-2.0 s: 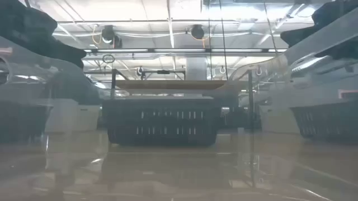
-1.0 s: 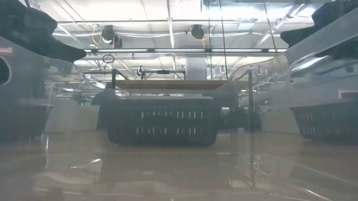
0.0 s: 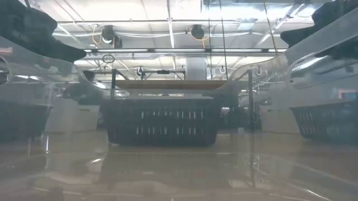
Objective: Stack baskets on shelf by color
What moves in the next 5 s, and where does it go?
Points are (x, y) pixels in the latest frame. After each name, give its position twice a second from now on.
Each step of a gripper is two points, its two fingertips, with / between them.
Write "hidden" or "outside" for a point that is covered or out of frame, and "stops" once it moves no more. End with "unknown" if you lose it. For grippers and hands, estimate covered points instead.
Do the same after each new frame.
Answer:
robot's left gripper: (85, 54)/(84, 54) (85, 54)/(84, 54) (85, 54)/(84, 54) (85, 54)/(84, 54) (85, 54)/(84, 54) (85, 54)/(84, 54) (85, 54)/(84, 53) (85, 54)/(84, 53) (88, 35)/(88, 35) (93, 32)/(93, 32) (98, 52)/(98, 52)
robot's right gripper: (284, 42)/(283, 43) (284, 42)/(283, 43) (284, 42)/(283, 43) (284, 42)/(283, 43) (284, 42)/(283, 43) (284, 44)/(283, 44) (284, 43)/(283, 43) (284, 35)/(283, 36) (270, 33)/(270, 34) (253, 47)/(253, 47) (278, 71)/(278, 71)

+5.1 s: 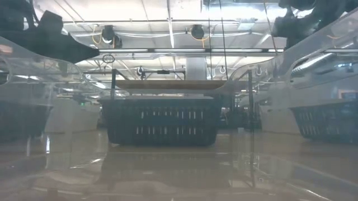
white plastic bin: (296, 116) (296, 116) (296, 116) (274, 91) (251, 65) (234, 53) (224, 60) (215, 68) stops
robot's left gripper: (100, 52)/(100, 52) (105, 62)/(105, 62) (110, 67)/(110, 63) (123, 43)/(124, 40) (125, 25)/(127, 23) (123, 31)/(126, 30) (122, 36)/(125, 34) stops
robot's right gripper: (281, 73)/(281, 74) (292, 81)/(291, 82) (310, 103)/(308, 103) (314, 93)/(314, 93) (257, 39)/(257, 39) (215, 50)/(215, 50) (219, 56)/(219, 56) (219, 49)/(219, 51) (225, 55)/(218, 54) (206, 77)/(200, 78) (213, 99)/(209, 97)

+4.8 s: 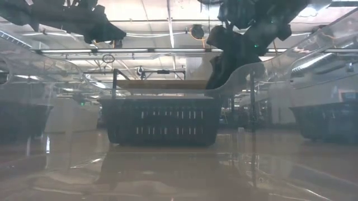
white plastic bin: (169, 115) (178, 102) (218, 114) (219, 114) (219, 114) (235, 110) (215, 43) (204, 11) (213, 45) (218, 49) (217, 54)
robot's right gripper: (210, 94)/(206, 93) (228, 105)/(226, 104) (234, 64)/(232, 65) (245, 95)/(239, 92) (251, 110)/(246, 109) (275, 107)/(274, 107) (267, 25)/(267, 25) outside (216, 36)/(216, 36) (222, 38)/(222, 38) (220, 38)/(219, 38)

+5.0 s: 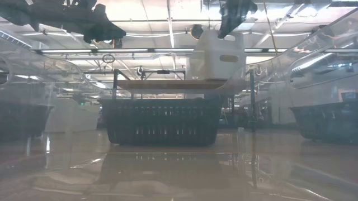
white plastic bin: (215, 67) (216, 64) (216, 61) (228, 68) (233, 59) (232, 62) (233, 91) (223, 103) stops
white plastic bin: (217, 54) (216, 53) (216, 53) (229, 64) (234, 56) (233, 59) (235, 88) (223, 100) stops
robot's left gripper: (123, 35)/(126, 33) (123, 35)/(126, 33) (123, 36)/(126, 34) (123, 36)/(126, 34) (122, 36)/(125, 35) (122, 36)/(125, 34) (122, 37)/(125, 35) (121, 40)/(124, 39) (121, 40)/(124, 38) (121, 45)/(124, 43) (123, 40)/(125, 36)
robot's right gripper: (220, 38)/(219, 38) (222, 51)/(221, 51) (216, 27)/(215, 27) (230, 59)/(228, 57) (222, 52)/(222, 49) (220, 58)/(222, 56) (219, 57)/(220, 55) (226, 30)/(225, 31) (266, 52)/(255, 49) (287, 58)/(274, 51) (286, 84)/(274, 78)

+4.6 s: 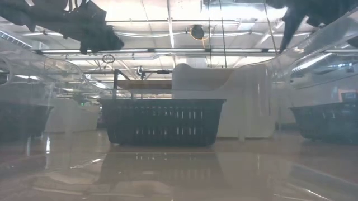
white plastic bin: (223, 103) (224, 102) (225, 101) (220, 96) (199, 11) (212, 32) (221, 66) stops
white plastic bin: (223, 100) (224, 99) (225, 98) (221, 93) (199, 8) (213, 30) (221, 64) stops
robot's left gripper: (121, 47)/(124, 44) (123, 41)/(125, 37) (122, 41)/(125, 37) (122, 41)/(125, 37) (122, 41)/(125, 37) (122, 39)/(125, 36) (121, 44)/(124, 41) (121, 44)/(124, 41) (113, 64)/(115, 62) (83, 77)/(85, 76) (68, 99)/(75, 101)
robot's right gripper: (294, 65)/(281, 58) (282, 86)/(271, 81) (274, 103)/(264, 101) (258, 101)/(258, 100) (237, 14)/(237, 14) (220, 19)/(220, 19) (226, 53)/(226, 53) (229, 45)/(227, 46) (229, 10)/(227, 12) (236, 35)/(234, 37) (243, 34)/(241, 36)

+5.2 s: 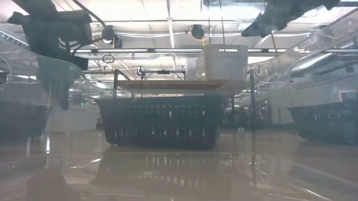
white plastic bin: (68, 117) (83, 79) (99, 41) (124, 21) (156, 12) (189, 4) (215, 9) (232, 10) (233, 3) (224, 0) (222, 18)
robot's left gripper: (61, 107)/(67, 110) (63, 99)/(63, 99) (89, 44)/(89, 44) outside outside outside outside outside outside outside (137, 21)/(147, 15)
robot's right gripper: (245, 31)/(243, 33) (245, 31)/(242, 33) (259, 13)/(252, 15) outside outside outside outside outside outside outside (219, 29)/(219, 29)

